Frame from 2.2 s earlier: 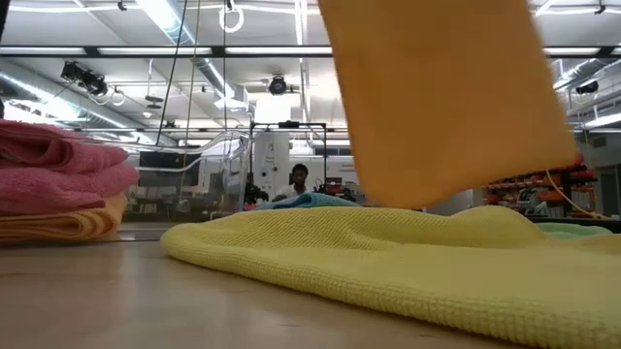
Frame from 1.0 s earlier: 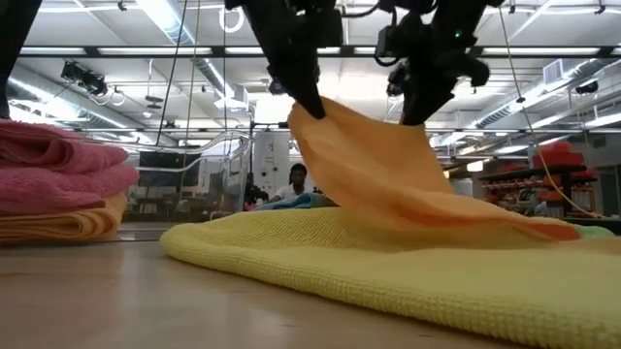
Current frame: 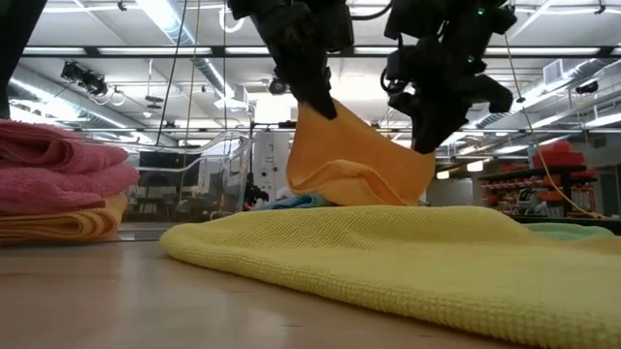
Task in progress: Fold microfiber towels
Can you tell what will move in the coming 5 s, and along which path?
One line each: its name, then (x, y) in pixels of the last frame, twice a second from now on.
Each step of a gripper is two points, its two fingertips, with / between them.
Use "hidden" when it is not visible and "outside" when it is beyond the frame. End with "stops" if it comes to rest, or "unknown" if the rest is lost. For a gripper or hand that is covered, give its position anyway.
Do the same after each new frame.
orange microfiber towel: (359, 173) (378, 180) (387, 187) (396, 193) (398, 194) (398, 194) (398, 194) (398, 194) (392, 192) stops
robot's left gripper: (334, 114)/(334, 113) (367, 126)/(367, 124) (374, 152)/(374, 150) (382, 114)/(383, 86) (335, 196)/(338, 190) (340, 167)/(342, 160) (308, 200)/(316, 184) (310, 192)/(310, 191) (313, 160)/(313, 159) (313, 157)/(313, 157) (304, 158)/(304, 157)
robot's right gripper: (418, 163)/(417, 163) (453, 183)/(452, 183) (469, 198)/(466, 197) (531, 185)/(491, 184) (481, 166)/(454, 165) (427, 169)/(413, 170) (432, 208)/(418, 210) (428, 206)/(413, 207) (395, 162)/(379, 169) (397, 176)/(382, 184) (415, 206)/(401, 221)

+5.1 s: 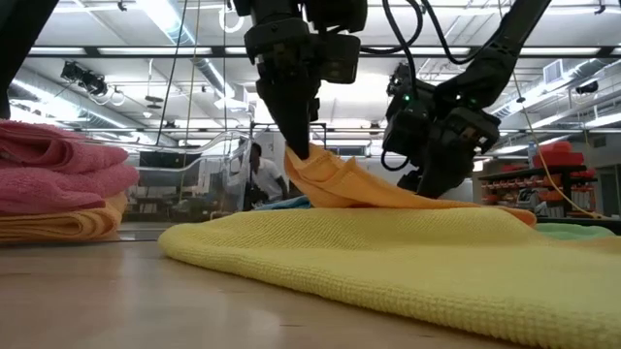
orange microfiber towel: (386, 192) (381, 181) (371, 169) (368, 177) (381, 184) (402, 193) (415, 195) (427, 198) stops
clear plastic bin: (136, 186) (136, 186) (136, 186) (136, 186) (136, 186) (136, 186) (136, 186) (136, 186) (134, 186) (127, 186) (120, 186)
stack of pink and orange towels: (60, 184) (60, 184) (60, 184) (60, 184) (60, 184) (60, 184) (60, 184) (60, 184) (59, 184) (52, 184) (45, 184)
robot's left gripper: (303, 158)/(303, 157) (303, 148)/(303, 148) (329, 107)/(329, 107) (323, 147)/(323, 148) (329, 155)/(328, 155) (314, 190)/(312, 191) (331, 137)/(320, 132) (329, 142)/(302, 157) (341, 164)/(302, 186) (339, 133)/(310, 151) (296, 52)/(277, 59)
robot's right gripper: (416, 205)/(403, 220) (407, 175)/(406, 176) (390, 114)/(389, 114) (406, 160)/(404, 159) (435, 177)/(431, 176) (487, 210)/(481, 208) (537, 194)/(500, 191) (462, 126)/(440, 128) (475, 100)/(459, 110) (426, 103)/(417, 106) (328, 146)/(330, 132)

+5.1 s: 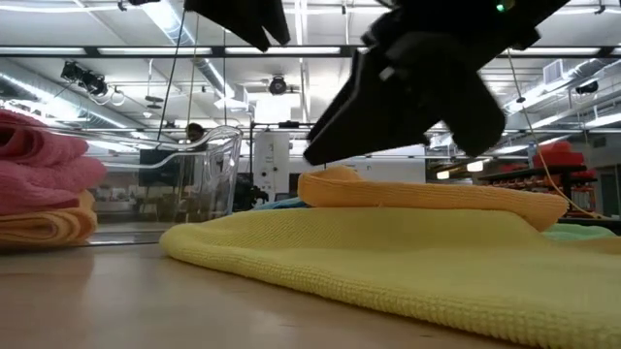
orange microfiber towel: (427, 198) (421, 174) (415, 150) (452, 171) (457, 175) (466, 178) (478, 185) (484, 224) (483, 237) (480, 242) (471, 245)
robot's left gripper: (288, 44)/(270, 49) (278, 42)/(261, 46) (277, 41)/(261, 44) (298, 55)/(271, 55) (397, 100)/(384, 101) (400, 169)/(394, 224) (382, 166)/(377, 215) (335, 241)/(333, 243) (319, 180)/(259, 246) (376, 155)/(371, 192) (353, 208)/(342, 236)
robot's right gripper: (311, 161)/(313, 143) (308, 205)/(310, 182) (311, 154)/(311, 153) (426, 132)/(424, 132) (413, 128)/(412, 128) (438, 115)/(437, 117) (484, 117)/(479, 121) outside/(607, 192) outside (536, 112)/(506, 130) (524, 106)/(497, 123)

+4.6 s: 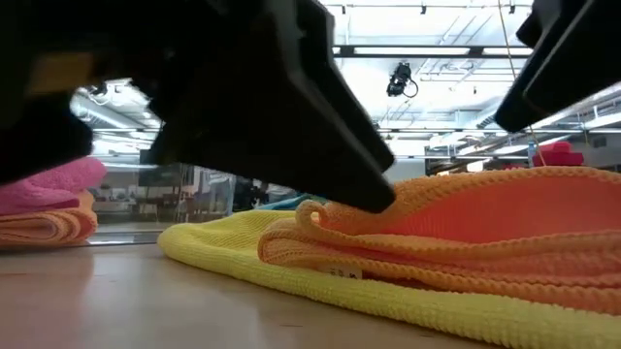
orange microfiber towel: (480, 242) (468, 246) (453, 243) (447, 235) (441, 238) (441, 239) (446, 238) (450, 241) (455, 244) (460, 245) (462, 247)
yellow microfiber towel: (424, 269) (424, 269) (420, 272) (419, 273) (419, 273) (417, 275) (417, 275) (416, 277) (414, 278) (411, 280) (409, 282)
robot's left gripper: (388, 161)/(385, 194) (349, 219)/(341, 237) (282, 240)/(280, 242) (296, 184)/(293, 186) (237, 218)/(233, 219) (240, 261)/(218, 275) (254, 178)/(218, 190) (327, 144)/(306, 153) (433, 186)/(431, 197) (409, 211)/(408, 222) (386, 194)/(384, 202)
robot's right gripper: (531, 111)/(502, 128) (523, 106)/(497, 123) (557, 96)/(516, 123) (553, 98)/(513, 122) (536, 101)/(501, 124) (510, 128)/(481, 145) (528, 307)/(494, 282) (603, 329)/(543, 297) outside/(561, 301) outside/(569, 302) outside/(619, 302)

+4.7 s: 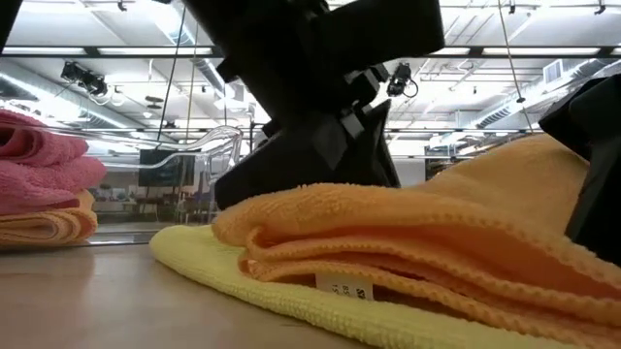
orange microfiber towel: (461, 245) (463, 249) (466, 252) (471, 256) (473, 256) (473, 256) (473, 256) (474, 251) (477, 245) (477, 250) (473, 256)
robot's left gripper: (401, 214)/(400, 223) (394, 184)/(393, 192) (448, 160)/(448, 165) (431, 207)/(432, 210) (439, 196)/(439, 198) (404, 98)/(385, 109) (321, 174)/(278, 209) (336, 204)/(302, 236) (350, 161)/(315, 198) (359, 179)/(336, 204) (381, 164)/(356, 193)
robot's right gripper: outside/(584, 309) outside/(594, 199) (544, 164)/(532, 153) (587, 211)/(572, 195) outside outside/(616, 146) outside/(604, 144) stops

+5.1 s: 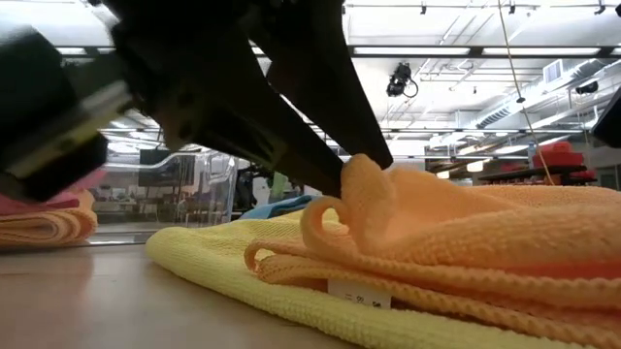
orange microfiber towel: (473, 258) (473, 258) (473, 244) (464, 250) (464, 252) (464, 252) (464, 252) (469, 251) stops
robot's left gripper: (382, 160)/(357, 189) (377, 180)/(365, 191) (343, 155)/(341, 155) (272, 196)/(263, 198) (271, 217)/(217, 242) (280, 153)/(198, 197) (314, 162)/(233, 232) (363, 182)/(301, 266) (362, 165)/(310, 234) (355, 192)/(299, 269) (358, 194)/(289, 290)
robot's right gripper: outside/(604, 142) outside/(598, 138) outside/(590, 136) outside/(592, 135) outside/(574, 191) outside/(613, 125) (606, 167)/(547, 162) outside/(560, 166) outside/(560, 165) outside/(558, 165) (618, 171)/(555, 168)

